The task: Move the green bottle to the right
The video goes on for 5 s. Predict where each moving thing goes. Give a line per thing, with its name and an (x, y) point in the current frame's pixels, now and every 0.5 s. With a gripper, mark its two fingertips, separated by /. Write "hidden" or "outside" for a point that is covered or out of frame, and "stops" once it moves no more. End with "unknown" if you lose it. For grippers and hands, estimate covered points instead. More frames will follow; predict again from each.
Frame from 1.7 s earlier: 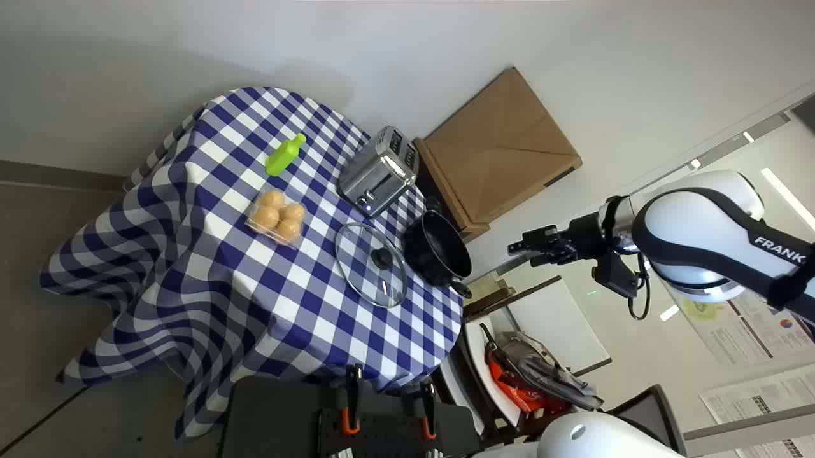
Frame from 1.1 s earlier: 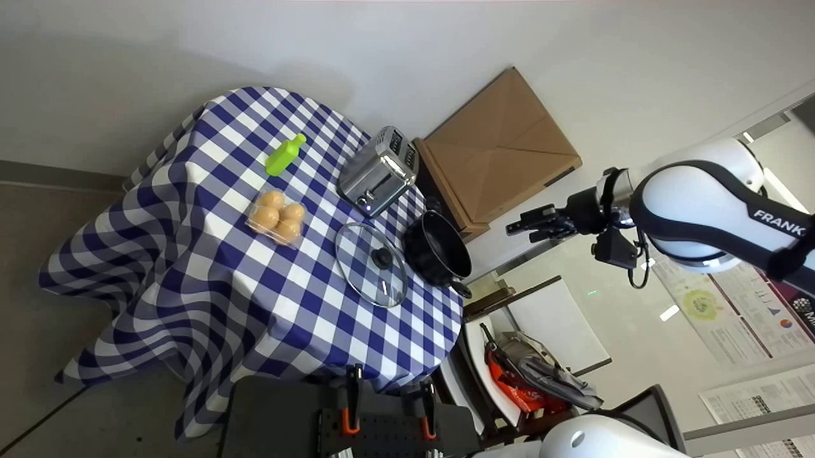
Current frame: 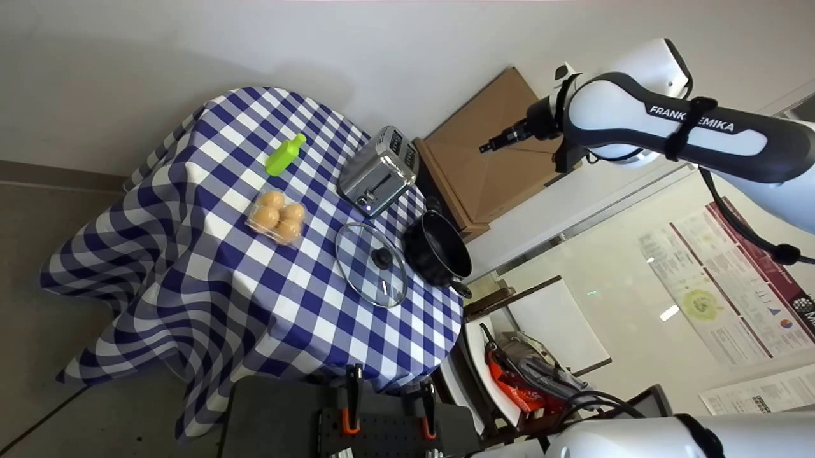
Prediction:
gripper: (502, 139)/(482, 150) (475, 123)/(454, 136) (456, 126)/(435, 140) (454, 127)/(433, 140) (405, 105)/(381, 110) (373, 110)/(347, 111) (348, 128)/(322, 127) (326, 138)/(299, 134) (315, 140)/(286, 134) (313, 148)/(282, 139) (304, 153)/(283, 146)

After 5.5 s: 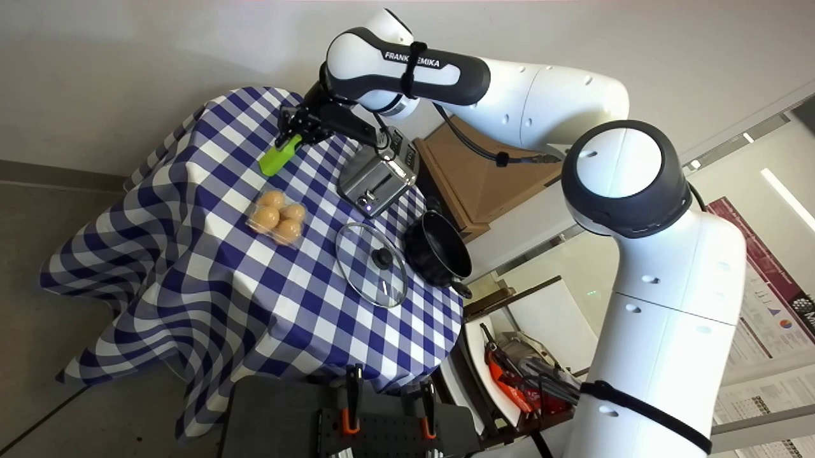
green bottle: (279, 155) (296, 133) (331, 160) (367, 190) (399, 223) (419, 263) (437, 301) (437, 317) (438, 308) stops
gripper: (290, 151)/(280, 148) (305, 127)/(294, 123) (345, 142)/(335, 140) (377, 178)/(369, 172) (410, 227)/(404, 220) (430, 264)/(424, 256) (446, 302)/(440, 294) (446, 320)/(440, 312) (446, 306)/(440, 299) (444, 302)/(437, 294) (446, 308)/(439, 301)

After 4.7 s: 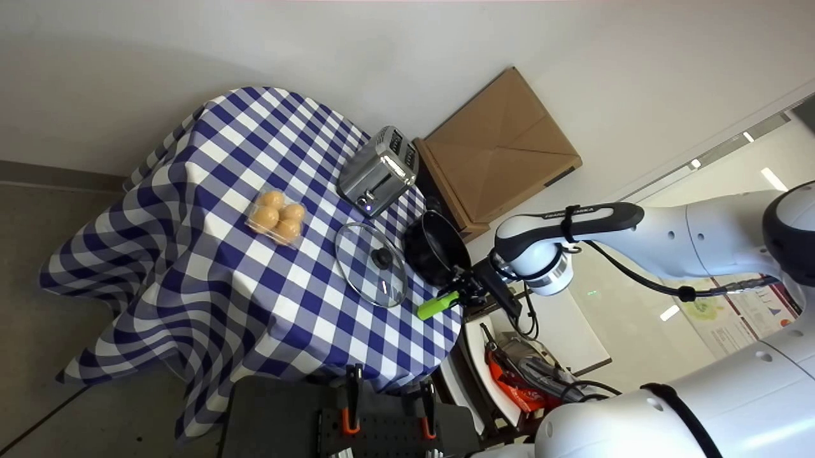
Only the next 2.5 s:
gripper: (445, 305)/(438, 298) (445, 306)/(437, 299) (450, 301)/(432, 282) (453, 274)/(435, 251) (454, 216)/(438, 191) (478, 188)/(478, 154)

